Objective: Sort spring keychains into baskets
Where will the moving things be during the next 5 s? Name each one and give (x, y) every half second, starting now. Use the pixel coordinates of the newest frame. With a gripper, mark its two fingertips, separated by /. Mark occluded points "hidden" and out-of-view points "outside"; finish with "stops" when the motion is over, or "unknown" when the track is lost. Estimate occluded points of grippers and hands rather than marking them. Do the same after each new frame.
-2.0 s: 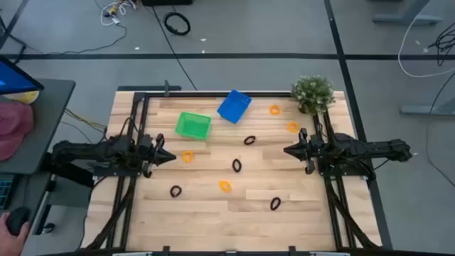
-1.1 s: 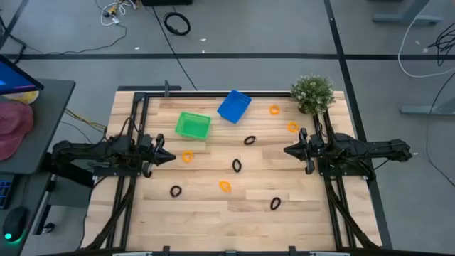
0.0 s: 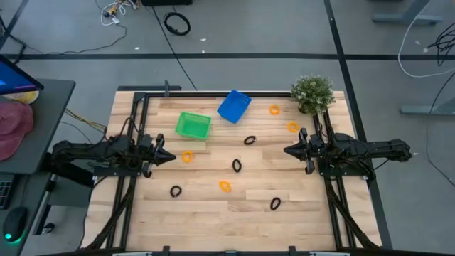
robot's left gripper: (176, 158)/(176, 158) (177, 142)/(177, 142) (175, 136)/(175, 136) (161, 108)/(161, 108) (148, 75)/(148, 75) (152, 74)/(152, 74) (157, 74)/(157, 74) (158, 74)/(158, 74) (162, 80)/(163, 80) stops
robot's right gripper: (283, 151)/(283, 150) (283, 151)/(283, 150) (284, 143)/(284, 142) (289, 116)/(289, 115) (288, 89)/(289, 87) (277, 96)/(280, 94) (270, 100)/(272, 98) (262, 114)/(271, 108) (263, 111)/(272, 103) (264, 114)/(272, 106) (266, 115)/(274, 108)

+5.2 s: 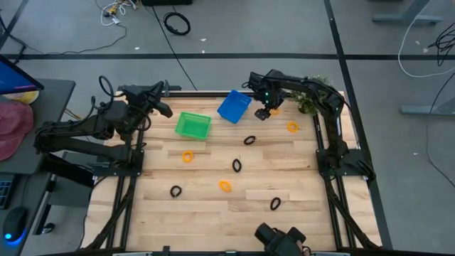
robot's right gripper: (268, 118)/(276, 110) (268, 118)/(274, 110) (269, 115)/(272, 111) (271, 116)/(272, 115) (270, 110)/(270, 110) (277, 111)/(277, 111) (275, 110)/(275, 110) (253, 97)/(253, 97) (241, 97)/(241, 97) (236, 106)/(236, 106) (231, 106)/(231, 106)

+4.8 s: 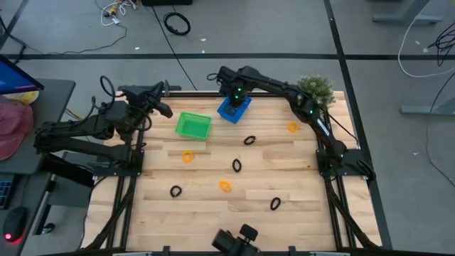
robot's left gripper: (163, 82)/(164, 82) (164, 83)/(164, 83) (164, 83)/(164, 83) (164, 84)/(164, 84) (164, 84)/(164, 84) (164, 84)/(164, 84) (164, 84)/(164, 84) (164, 84)/(164, 84) (167, 90)/(167, 90) (181, 98)/(181, 99) (192, 102)/(192, 102)
robot's right gripper: (234, 107)/(234, 107) (236, 112)/(236, 112) (235, 111)/(235, 110) (235, 114)/(237, 111) (236, 113)/(241, 105) (243, 104)/(249, 97) (257, 102)/(264, 95) (270, 119)/(276, 111) (288, 137)/(295, 132) (286, 141)/(295, 135) (287, 134)/(294, 127)

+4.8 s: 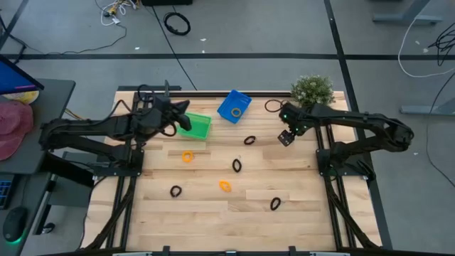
orange spring keychain: hidden hidden hidden hidden hidden hidden (284, 149) (263, 149) (241, 144) hidden hidden
robot's right gripper: (286, 137)/(294, 130) (288, 136)/(294, 129) (287, 138)/(292, 130) (287, 137)/(288, 135) (289, 137)/(289, 136) (287, 143)/(287, 143) (286, 158)/(286, 158) (266, 153)/(266, 153) (241, 149)/(241, 149) (235, 139)/(235, 139) (225, 114)/(225, 114)

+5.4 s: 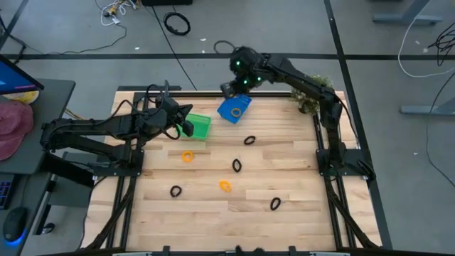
orange spring keychain: hidden (240, 89) (238, 98) (236, 102) (234, 105) stops
robot's left gripper: (192, 105)/(193, 105) (192, 105)/(193, 105) (192, 105)/(193, 105) (192, 105)/(193, 105) (192, 105)/(192, 105) (192, 105)/(192, 105) (192, 105)/(192, 105) (192, 105)/(192, 105) (193, 107)/(193, 107) (193, 110)/(194, 110) (185, 124)/(186, 125)
robot's right gripper: (230, 93)/(230, 93) (235, 89)/(235, 89) (235, 98)/(235, 98) (232, 103)/(232, 103) (230, 105)/(232, 105) (228, 108)/(234, 106) (231, 101)/(236, 99) (247, 109)/(249, 107) (257, 118)/(257, 118) (263, 114)/(263, 113) (264, 123)/(264, 122)

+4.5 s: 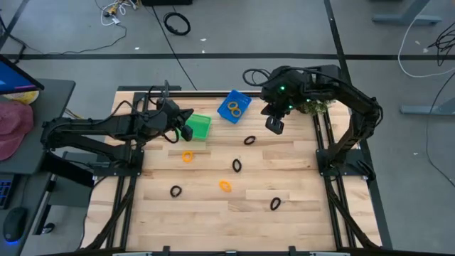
orange spring keychain: (188, 156) (188, 156) (188, 156) (188, 156) (188, 156) (188, 156) (189, 156) (188, 156) (189, 154) (191, 137) (188, 118)
robot's left gripper: (193, 110)/(194, 110) (185, 124)/(186, 125) (177, 143)/(185, 147) (177, 151)/(186, 153) (179, 155)/(184, 155) (182, 155)/(187, 155) (182, 154)/(187, 154) (182, 157)/(187, 157) (187, 155)/(188, 155) (190, 134)/(190, 134) (186, 108)/(186, 109)
robot's right gripper: (263, 114)/(263, 113) (264, 123)/(264, 122) (260, 124)/(260, 124) (257, 124)/(257, 124) (254, 124)/(254, 124) stops

